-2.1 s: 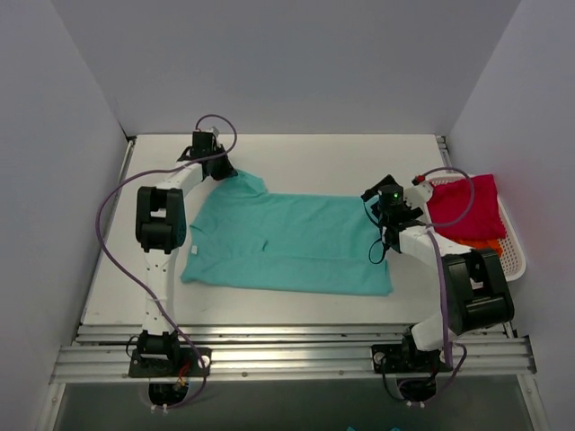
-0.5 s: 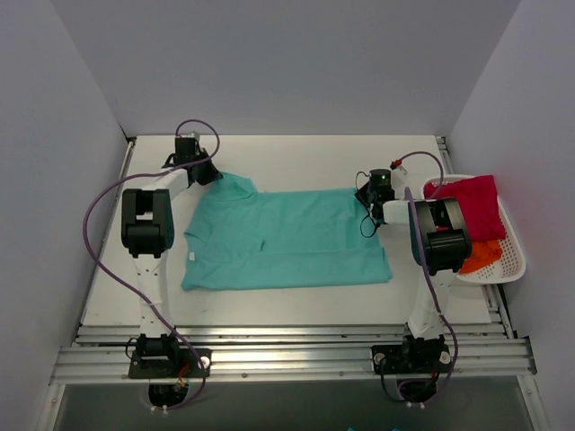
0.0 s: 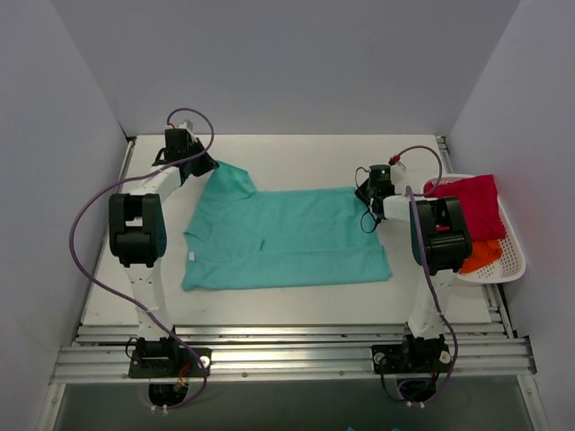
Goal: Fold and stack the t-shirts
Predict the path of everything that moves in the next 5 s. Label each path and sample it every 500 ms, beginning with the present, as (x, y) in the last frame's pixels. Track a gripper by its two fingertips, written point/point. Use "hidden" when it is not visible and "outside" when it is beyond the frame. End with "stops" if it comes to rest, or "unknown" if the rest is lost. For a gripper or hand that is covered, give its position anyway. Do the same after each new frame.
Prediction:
teal t-shirt: (280, 236) (280, 237) (281, 242) (282, 247) (284, 252) (286, 254) (286, 254) (286, 254) (286, 252) (282, 236) (273, 211)
robot's left gripper: (217, 165)/(217, 165) (213, 174)/(213, 174) (207, 187)/(207, 187) (202, 205)/(202, 205) (205, 223)/(205, 223) (187, 255)/(211, 243) (185, 263)/(209, 248) (185, 262)/(208, 246) (203, 242)/(208, 238) (207, 210)/(207, 210) (231, 151)/(243, 141)
robot's right gripper: (358, 191)/(359, 192) (364, 189)/(365, 190) (369, 201)/(370, 202) (373, 215)/(374, 216) (374, 226)/(375, 227) (366, 231)/(389, 252) (371, 223)/(394, 246) (369, 209)/(392, 232) (364, 208)/(388, 229) stops

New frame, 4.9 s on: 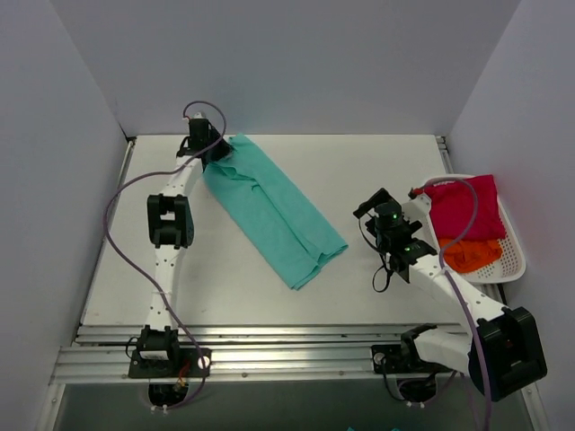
teal t-shirt: (273, 211) (274, 210) (274, 210) (274, 210) (275, 210) (276, 208) (257, 216) (242, 222) (249, 216) stops
robot's left gripper: (230, 151)/(233, 148) (219, 139)/(234, 126) (222, 177)/(242, 164) (255, 273)/(278, 262) (277, 284)/(298, 273) (295, 276)/(295, 276) (241, 279)/(241, 279) (215, 286)/(215, 286) (231, 281)/(231, 281) (223, 288)/(223, 288) (222, 290)/(222, 290)
robot's right gripper: (362, 205)/(386, 226) (362, 203)/(385, 223) (360, 205)/(384, 225) (365, 205)/(389, 225) (366, 206)/(390, 227) (366, 208)/(391, 228) (331, 224)/(357, 239) (288, 262)/(318, 268) (274, 281)/(299, 285) (277, 286)/(297, 288) (276, 282)/(288, 284)

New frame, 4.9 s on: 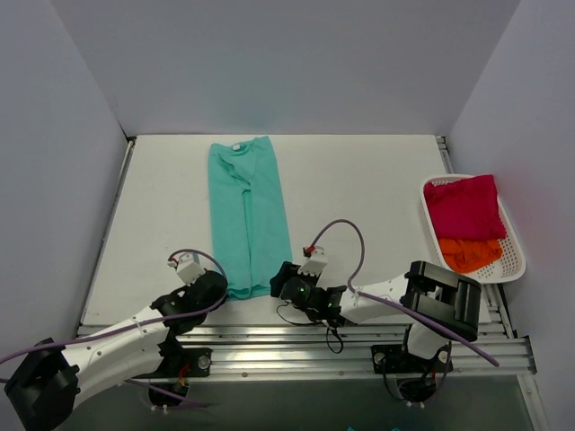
teal t-shirt: (249, 218) (249, 218) (253, 221) (251, 213) (250, 207) (248, 201) (248, 197) (245, 181) (233, 172) (230, 175) (226, 179)
robot's left gripper: (223, 289)/(223, 289) (222, 290)/(222, 290) (222, 289)/(222, 289) (225, 271)/(225, 271) (221, 252)/(221, 252) (221, 233)/(221, 233) (220, 216)/(220, 216) (218, 185)/(233, 171) (202, 156)/(215, 139) (211, 171)/(215, 150) (187, 163)/(200, 142)
robot's right gripper: (272, 281)/(290, 284) (284, 285)/(286, 286) (296, 286)/(298, 286) (287, 261)/(289, 261) (290, 238)/(292, 238) (282, 222)/(284, 222) (282, 206)/(284, 206) (271, 179)/(298, 186) (273, 159)/(301, 165) (278, 163)/(306, 170) (248, 170)/(275, 173)

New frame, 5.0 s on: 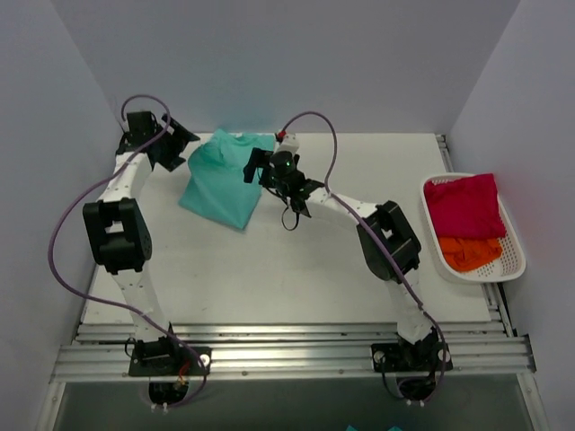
teal t-shirt: (226, 180) (223, 181) (223, 181) (223, 181) (226, 179) (229, 178) (231, 178) (244, 178) (248, 178) stops
robot's left gripper: (185, 161)/(198, 141) (184, 181)/(199, 162) (183, 182)/(198, 163) (187, 180)/(201, 161) (188, 180)/(203, 163) (188, 170)/(204, 155) (151, 150)/(167, 132) (162, 169)/(180, 152) (193, 210)/(212, 195) (204, 213)/(224, 198) (209, 208)/(222, 199)
robot's right gripper: (246, 171)/(273, 173) (226, 166)/(231, 166) (202, 166)/(204, 166) (197, 180)/(198, 180) (214, 183)/(215, 183) (226, 183)/(227, 183) (228, 181)/(229, 181) (229, 168)/(253, 168) (278, 159)/(305, 164) (284, 211)/(306, 215) (272, 216)/(293, 219)

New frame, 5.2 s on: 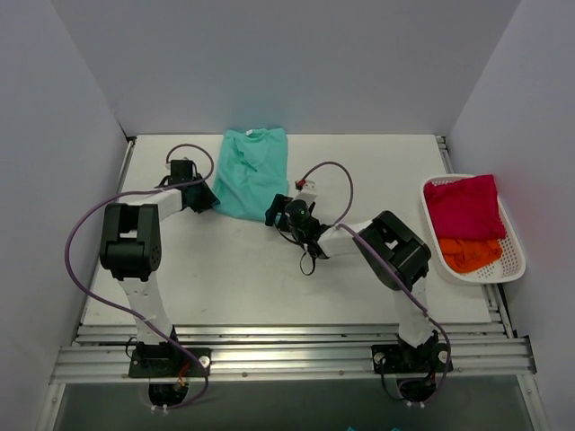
teal t-shirt: (252, 175) (252, 175) (254, 190) (256, 204) (257, 211) (256, 200) (254, 185) (252, 179) stops
robot's left gripper: (213, 206)/(218, 202) (216, 203)/(216, 203) (219, 213)/(219, 213) (226, 232)/(226, 232) (219, 240)/(219, 240) (221, 211)/(221, 211) (216, 184)/(216, 184) (209, 154)/(221, 140) (180, 132)/(198, 118) (197, 169)/(214, 156) (201, 170)/(218, 158)
robot's right gripper: (267, 214)/(287, 217) (272, 218)/(273, 219) (283, 220)/(285, 220) (296, 232)/(298, 232) (296, 238)/(298, 238) (298, 214)/(300, 214) (290, 180)/(292, 181) (309, 153)/(335, 162) (287, 126)/(315, 134) (274, 164)/(297, 169) (264, 162)/(283, 166)

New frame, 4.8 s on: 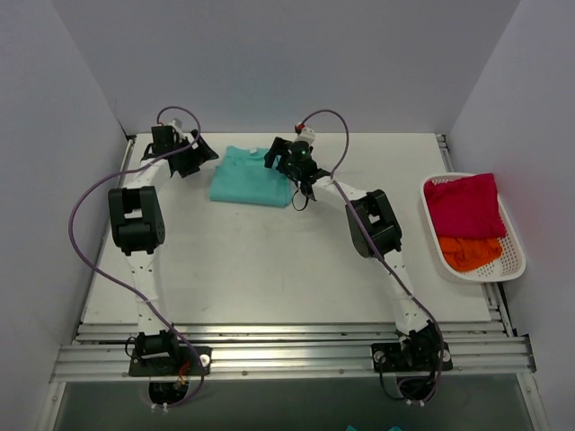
teal t-shirt: (252, 179) (252, 179) (251, 180) (251, 181) (253, 184) (256, 194) (250, 206) (246, 227) (238, 236) (236, 232) (236, 227)
robot's left gripper: (200, 170)/(217, 158) (203, 172)/(218, 161) (208, 172)/(222, 162) (220, 166)/(223, 164) (224, 169)/(224, 169) (223, 174)/(223, 174) (215, 177)/(215, 177) (210, 205)/(210, 205) (196, 217)/(196, 217) (186, 198)/(193, 194) (178, 196)/(198, 181)
robot's right gripper: (265, 159)/(285, 163) (268, 168)/(285, 172) (275, 172)/(287, 174) (280, 173)/(282, 173) (283, 178)/(285, 178) (291, 176)/(293, 176) (290, 185)/(292, 186) (287, 202)/(289, 202) (273, 214)/(275, 214) (264, 185)/(268, 185) (270, 178)/(293, 183)

